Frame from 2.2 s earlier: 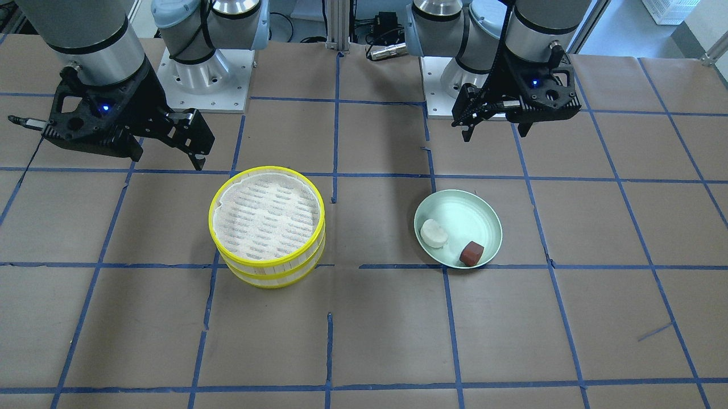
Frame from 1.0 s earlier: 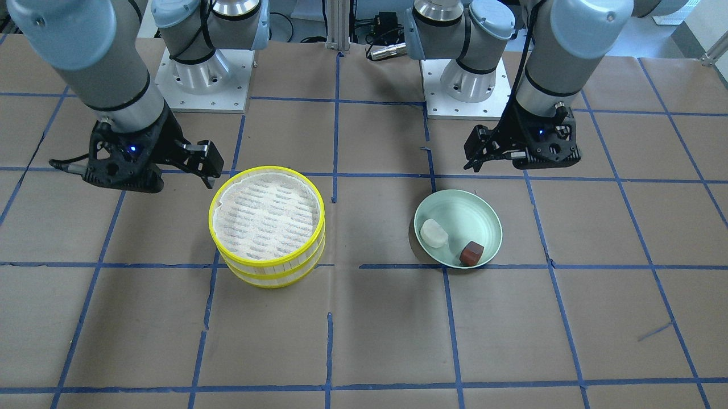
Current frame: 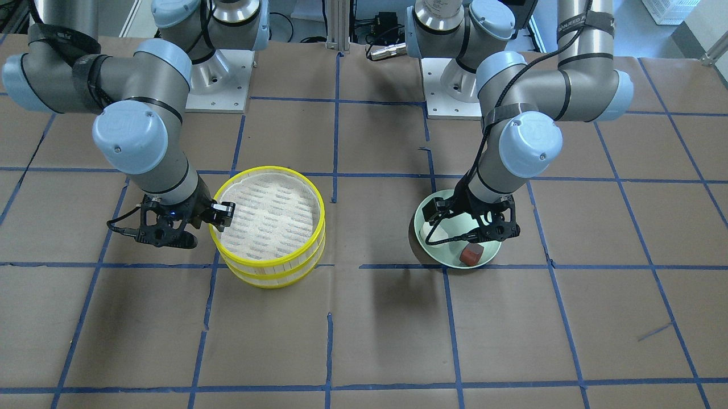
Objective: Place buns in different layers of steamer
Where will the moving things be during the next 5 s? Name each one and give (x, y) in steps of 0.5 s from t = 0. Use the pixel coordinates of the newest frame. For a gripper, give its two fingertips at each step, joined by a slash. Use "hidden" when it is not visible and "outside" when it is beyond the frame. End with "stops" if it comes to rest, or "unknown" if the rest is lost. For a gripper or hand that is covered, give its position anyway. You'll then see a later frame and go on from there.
yellow-rimmed steamer layer with white liner: (267, 220) (230, 209) (192, 198) (152, 187) (107, 179) (114, 176) (116, 174) (117, 174) (117, 174) (118, 174) (132, 180)
white bun: (433, 233) (434, 235) (434, 237) (434, 239) (411, 235) (334, 223) hidden hidden hidden (279, 225) (279, 225)
robot's left gripper: (471, 215)/(433, 221) (455, 224)/(419, 231) (448, 228)/(418, 234) (430, 234)/(420, 235) (417, 232)/(414, 232) (336, 211)/(333, 212) (283, 215)/(275, 216) (297, 214)/(260, 217) (324, 228)/(281, 229) (412, 258)/(368, 256) (474, 265)/(431, 258)
robot's right gripper: (224, 226)/(199, 224) (217, 222)/(213, 221) (200, 203)/(196, 202) (89, 174)/(84, 173) (43, 164)/(37, 163) (50, 161)/(45, 160) (53, 160)/(48, 159) stops

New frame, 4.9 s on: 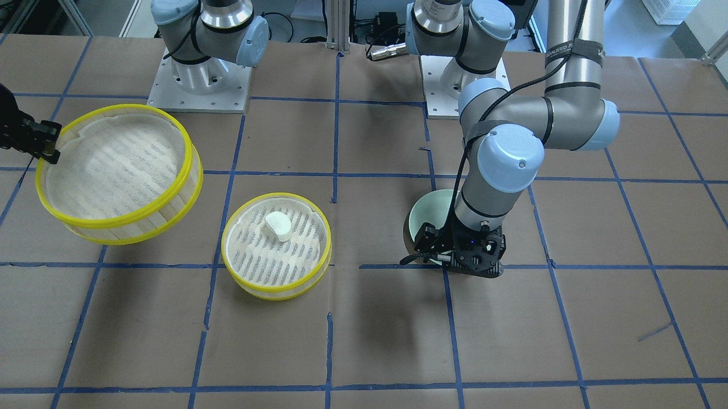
yellow-rimmed steamer layer with white liner: (119, 174) (177, 204) (224, 227) (246, 229) (267, 231) (279, 233) stops
brown bun: hidden hidden hidden hidden hidden hidden hidden (402, 224) (390, 221) stops
robot's left gripper: (470, 265)/(426, 259) (479, 255)/(437, 249) (484, 253)/(443, 247) (480, 253)/(442, 247) (482, 254)/(458, 251) (474, 252)/(471, 251) (432, 228)/(428, 228) (403, 219)/(399, 220) (391, 216)/(387, 216) stops
robot's right gripper: (56, 160)/(50, 159) (84, 183)/(79, 182) (179, 225)/(174, 225) (221, 223)/(216, 224) (225, 227)/(221, 228) (222, 234)/(217, 234) stops

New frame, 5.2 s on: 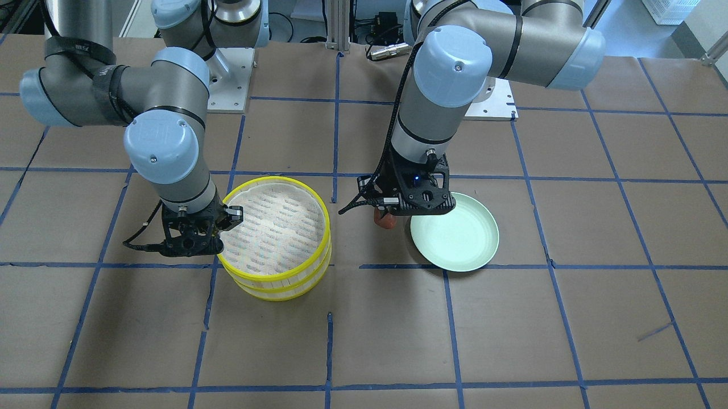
brown bun: (386, 218) (361, 215) (336, 212) (312, 210) (294, 220) (277, 230) (265, 237) (270, 234) stops
robot's left gripper: (388, 215)/(384, 215) (388, 214)/(384, 215) (373, 210)/(369, 210) (309, 208)/(305, 208) (293, 205)/(267, 209) (302, 201)/(256, 207) (312, 204)/(266, 208) (390, 239)/(342, 232) (480, 203)/(432, 198) (493, 151)/(443, 144) (504, 140)/(453, 133)
robot's right gripper: (217, 233)/(213, 233) (220, 232)/(211, 232) (228, 221)/(182, 223) (181, 164)/(123, 163) (181, 148)/(125, 144) (184, 142)/(128, 139) stops

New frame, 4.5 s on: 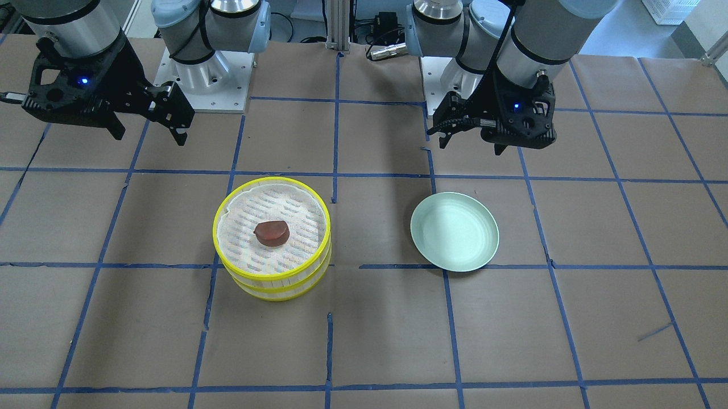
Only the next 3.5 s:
robot's left gripper: (494, 152)/(444, 145) (503, 141)/(453, 133) (508, 138)/(457, 130) stops

